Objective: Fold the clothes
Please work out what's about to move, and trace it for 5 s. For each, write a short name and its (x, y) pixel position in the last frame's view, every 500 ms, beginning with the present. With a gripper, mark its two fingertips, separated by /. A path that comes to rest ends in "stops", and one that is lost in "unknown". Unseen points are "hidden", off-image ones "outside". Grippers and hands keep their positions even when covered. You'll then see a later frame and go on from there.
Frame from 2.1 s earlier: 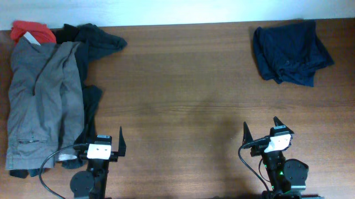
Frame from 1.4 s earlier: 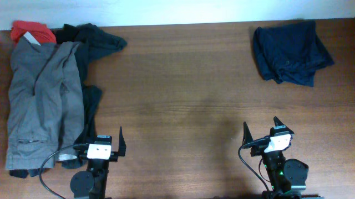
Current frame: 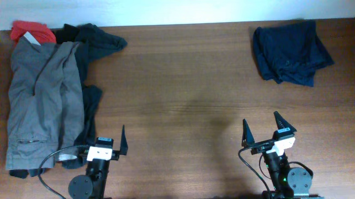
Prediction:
grey shorts: (45, 103) (45, 103) (45, 103) (45, 103) (45, 103) (46, 102) (53, 96) (91, 73) (156, 52) (199, 43) (195, 61)
robot's left gripper: (91, 121)/(123, 125) (91, 108)/(124, 116) (92, 76)/(122, 81) (72, 85)/(101, 82) (47, 102)/(68, 94) (54, 104)/(63, 101) (59, 87)/(59, 87) (113, 17)/(113, 17) outside outside (163, 14)/(163, 14)
robot's right gripper: (245, 120)/(274, 112) (246, 103)/(275, 95) (236, 64)/(261, 60) (221, 69)/(240, 67) (200, 75)/(218, 68) (196, 76)/(214, 68) (196, 74)/(214, 66) (208, 77)/(224, 73) (233, 75)/(247, 75) (244, 72)/(258, 72) (245, 75)/(260, 75)

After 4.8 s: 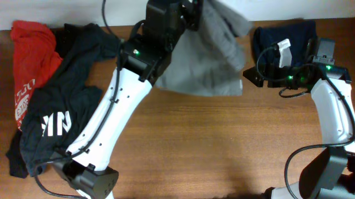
grey shorts: (200, 56) (188, 67) (176, 77) (171, 81) (171, 81) (171, 80) (178, 79) (185, 78) (191, 76) (191, 74) (191, 71)
robot's left gripper: outside (122, 40)/(146, 45) (131, 68)/(160, 76) (153, 104)/(176, 116) (149, 102)/(167, 111) (155, 114)/(155, 114) (154, 115)/(154, 115) (154, 115)/(154, 115) (148, 78)/(148, 78) (122, 18)/(122, 18) (115, 29)/(115, 29)
robot's right gripper: (244, 74)/(259, 74) (245, 76)/(260, 76) (245, 71)/(261, 71) (237, 69)/(255, 67) (237, 69)/(255, 67) (240, 65)/(259, 64) (231, 78)/(247, 81) (225, 88)/(225, 88) (248, 61)/(248, 61) (272, 33)/(272, 33) (288, 39)/(288, 39)

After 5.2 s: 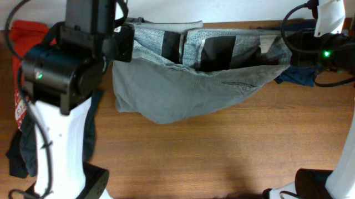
grey shorts: (191, 70) (191, 92) (193, 108) (192, 99) (190, 89) (189, 87) stops
robot's left gripper: (113, 31)/(113, 31) (79, 49)/(79, 49) (87, 73)/(87, 73) (123, 52)/(123, 52) (136, 34)/(136, 34) (132, 23)/(156, 25) (133, 28)/(159, 34) (126, 60)/(151, 67) (125, 80)/(150, 86) (114, 69)/(144, 74) (124, 90)/(151, 94)
robot's right gripper: (288, 42)/(288, 42) (306, 68)/(306, 68) (318, 101)/(319, 100) (290, 62)/(290, 62) (262, 41)/(262, 41) (225, 28)/(247, 25) (218, 39)/(240, 36) (224, 66)/(245, 66) (228, 78)/(246, 78) (236, 79)/(260, 76) (234, 112)/(255, 112)

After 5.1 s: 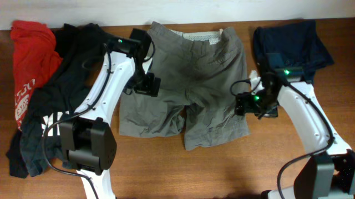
grey shorts: (187, 88) (188, 88) (189, 88) (191, 88) (191, 88) (191, 88) (191, 88) (194, 88) stops
robot's left gripper: (127, 91)/(153, 96) (130, 91)/(155, 95) (125, 86)/(151, 89) (124, 92)/(149, 95) (118, 85)/(143, 86) (106, 83)/(131, 81) (106, 83)/(131, 80) (106, 85)/(131, 82) (100, 90)/(126, 87) (101, 58)/(126, 58) (129, 50)/(148, 52)
robot's right gripper: (236, 112)/(257, 114) (239, 118)/(250, 120) (245, 126)/(245, 126) (259, 119)/(268, 124) (229, 103)/(243, 104) (181, 121)/(193, 115) (181, 122)/(183, 121) (177, 123)/(178, 123) (180, 130)/(196, 126) (195, 102)/(213, 99) (205, 97)/(222, 94)

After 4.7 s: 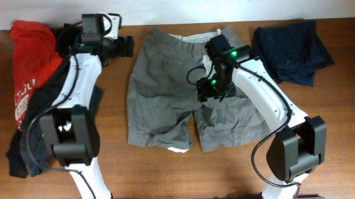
grey shorts: (194, 91) (194, 91) (194, 93) (189, 95) (174, 98) (174, 98) (174, 98) (179, 91) (187, 83) stops
robot's left gripper: (112, 42)/(135, 44) (135, 47)/(150, 49) (149, 57)/(149, 57) (132, 67)/(132, 67) (107, 77)/(109, 77) (90, 68)/(112, 64) (83, 56)/(107, 52) (84, 56)/(108, 52) (90, 50)/(114, 48) (111, 48)/(130, 57) (123, 62)/(135, 72)
robot's right gripper: (200, 99)/(217, 96) (205, 97)/(222, 94) (209, 94)/(227, 92) (211, 86)/(229, 84) (213, 96)/(224, 95) (214, 109)/(215, 109) (220, 104)/(221, 104) (227, 74)/(227, 74) (228, 57)/(235, 56) (222, 59)/(240, 60) (215, 68)/(229, 68)

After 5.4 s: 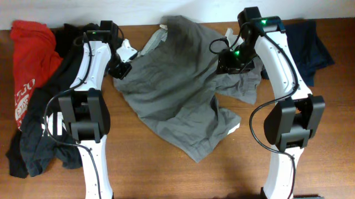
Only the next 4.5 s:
grey shorts: (186, 85) (178, 86) (174, 87) (176, 86) (179, 85) (186, 83) stops
robot's left gripper: (121, 77)/(121, 77) (108, 79)/(108, 79) (111, 76)/(111, 76) (111, 75)/(111, 75) (113, 75)/(113, 75) (115, 85)/(115, 85) (120, 97)/(120, 97) (121, 89)/(121, 89) (121, 75)/(121, 75) (120, 73)/(120, 73)
robot's right gripper: (218, 73)/(229, 73) (226, 84)/(236, 85) (218, 105)/(233, 104) (205, 131)/(219, 133) (213, 138)/(216, 138) (243, 120)/(243, 120) (248, 89)/(248, 89) (251, 95)/(259, 99) (230, 117)/(240, 121) (205, 142)/(217, 143)

